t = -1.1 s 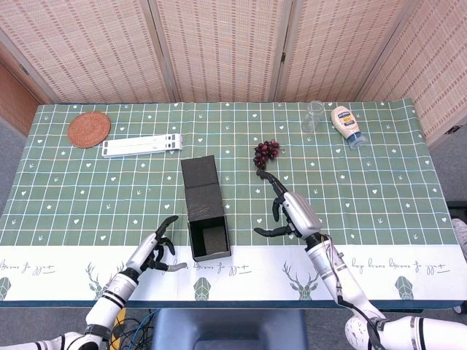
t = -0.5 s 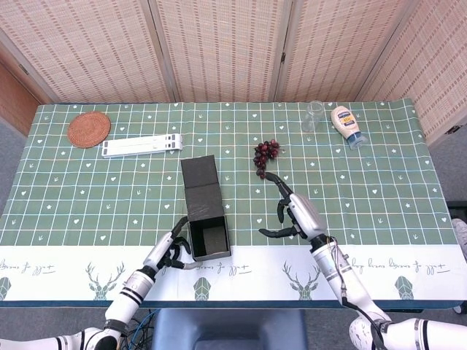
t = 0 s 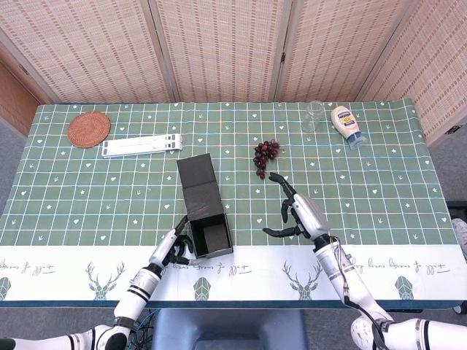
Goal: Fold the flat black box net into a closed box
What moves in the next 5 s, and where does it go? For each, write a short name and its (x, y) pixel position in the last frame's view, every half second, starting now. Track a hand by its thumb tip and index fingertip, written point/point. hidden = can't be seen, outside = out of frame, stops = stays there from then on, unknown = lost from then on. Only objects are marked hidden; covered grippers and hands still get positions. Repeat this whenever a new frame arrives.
black cardboard box: (205, 207) (206, 202) (216, 213) (227, 234) (225, 239) (213, 233) (207, 230) (207, 230) (206, 227) (204, 223) (203, 218)
left robot hand: (206, 259)/(188, 217) (203, 258)/(188, 215) (207, 266)/(195, 219) (214, 268)/(207, 222) (210, 256)/(211, 215) (197, 249)/(197, 206) (193, 247)/(186, 199) (179, 244)/(172, 198) (158, 239)/(149, 191) (144, 234)/(134, 186) (144, 234)/(133, 186)
right robot hand: (263, 230)/(269, 177) (254, 222)/(261, 178) (237, 214)/(236, 175) (223, 207)/(210, 173) (204, 223)/(201, 192) (208, 234)/(204, 205) (209, 234)/(202, 202) (210, 239)/(200, 206) (213, 241)/(199, 209) (212, 238)/(197, 213) (209, 233)/(198, 216)

